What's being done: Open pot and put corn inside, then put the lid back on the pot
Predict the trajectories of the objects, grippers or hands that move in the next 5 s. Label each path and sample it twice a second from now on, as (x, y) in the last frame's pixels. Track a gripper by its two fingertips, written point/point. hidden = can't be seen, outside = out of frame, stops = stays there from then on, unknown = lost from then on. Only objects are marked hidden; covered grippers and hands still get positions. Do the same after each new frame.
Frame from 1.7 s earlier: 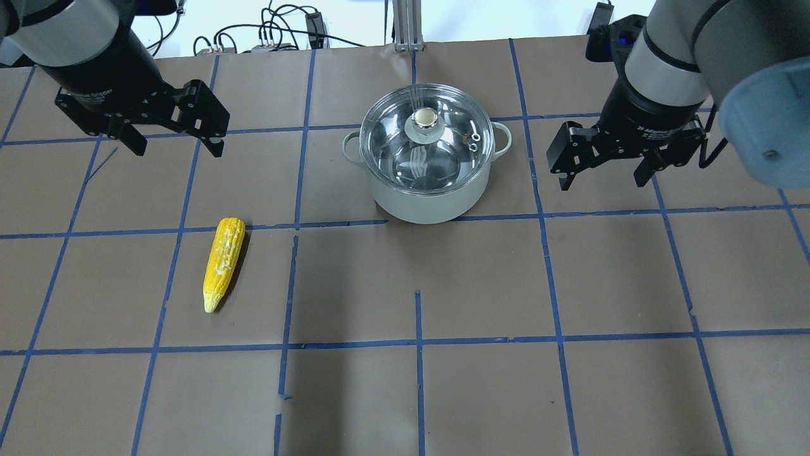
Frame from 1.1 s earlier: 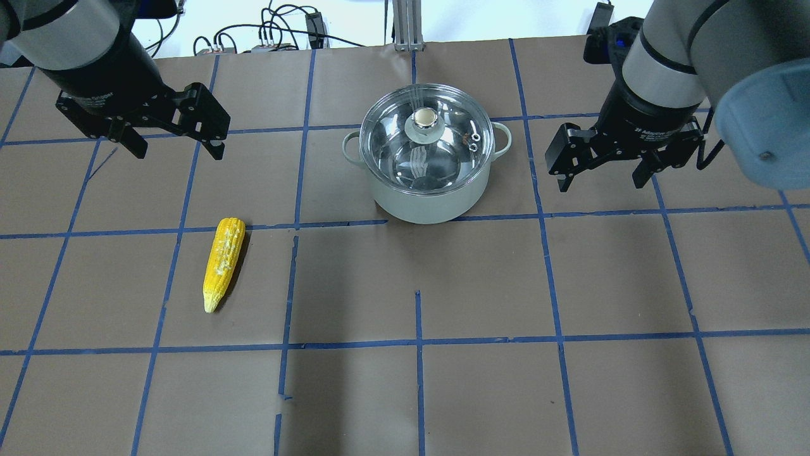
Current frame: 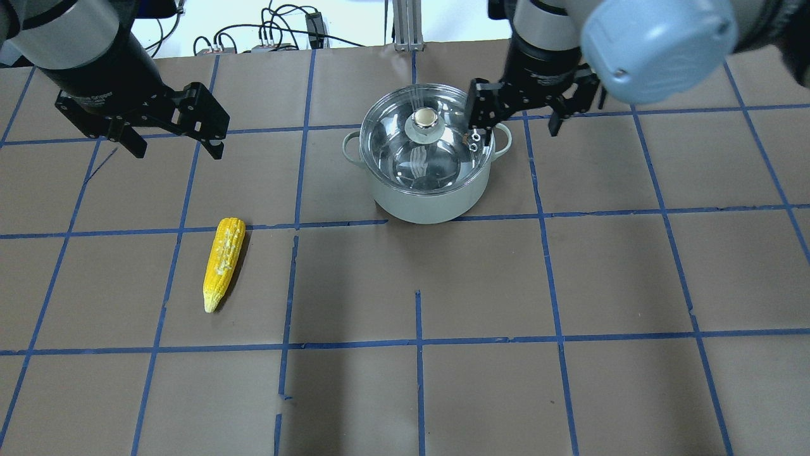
robot's right gripper: (450, 134)/(507, 126) (415, 131)/(465, 122) (408, 127)/(454, 114) (408, 121)/(456, 117) (405, 114)/(453, 112) (402, 114)/(448, 112) (398, 124)/(443, 119) (400, 126)/(444, 118) (401, 124)/(443, 116) (409, 124)/(439, 118) (409, 123)/(434, 118)

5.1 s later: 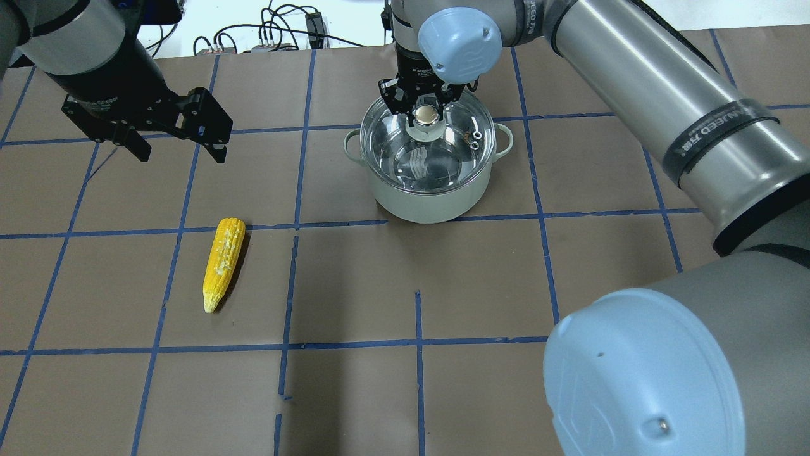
glass pot lid: (428, 136) (465, 102) (572, 58) (611, 55) (624, 59) (628, 60) (626, 60) (623, 60) stops
yellow corn cob: (223, 263) (223, 263) (223, 263) (223, 263) (223, 263) (223, 263) (230, 241) (272, 182) (347, 137) (405, 129) (414, 134)
robot's left gripper: (150, 154)/(220, 155) (141, 163)/(209, 164) (147, 196)/(203, 201) (183, 218)/(229, 226) (200, 235)/(242, 241) (213, 242)/(238, 246) (230, 215)/(244, 216) (277, 141)/(292, 141) (363, 96)/(379, 96) (397, 105)/(410, 105) (396, 104)/(428, 107)
robot's right gripper: (409, 121)/(435, 116) (441, 87)/(469, 80) (560, 39)/(591, 32) (595, 37)/(625, 32) (609, 40)/(639, 36) (609, 41)/(639, 37) stops

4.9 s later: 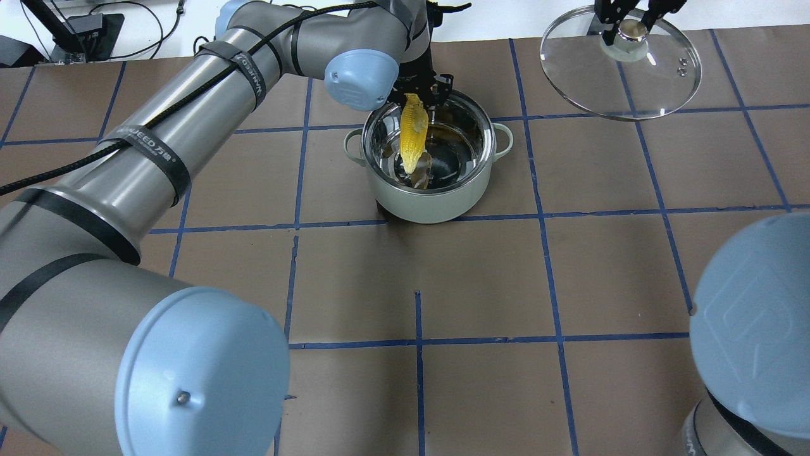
glass pot lid: (621, 61) (610, 64) (587, 70) (520, 99) (448, 143) (432, 156) (425, 152) (419, 147) (419, 146) (419, 142) (419, 138)
yellow corn cob: (413, 132) (418, 141) (421, 148) stops
robot's left gripper: (404, 107)/(420, 108) (385, 96)/(431, 99) (319, 90)/(371, 91) (214, 121)/(272, 117) (153, 132)/(220, 130) (155, 129)/(223, 125) (162, 129)/(228, 125) stops
robot's right gripper: (603, 43)/(633, 39) (601, 44)/(631, 40) (548, 56)/(577, 52) (468, 92)/(496, 88) (423, 134)/(450, 130) (413, 139)/(440, 135) (406, 134)/(432, 131) (400, 131)/(426, 128) (402, 131)/(427, 128) (401, 120)/(427, 116) (400, 119)/(427, 115)

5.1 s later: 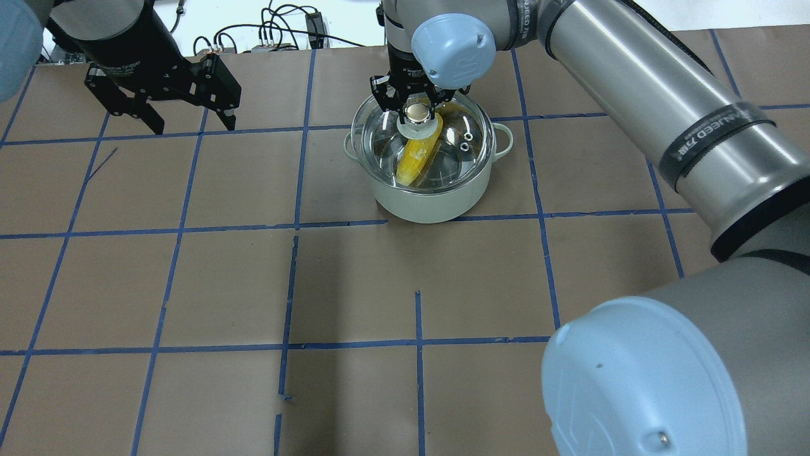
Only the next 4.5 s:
robot's right gripper: (401, 120)/(427, 116) (405, 121)/(431, 118) (407, 121)/(433, 117) (408, 121)/(434, 117) (408, 122)/(434, 118) (399, 119)/(441, 113) (411, 109)/(459, 102) (470, 71)/(523, 62) (542, 82)/(605, 75) (555, 137)/(623, 129)

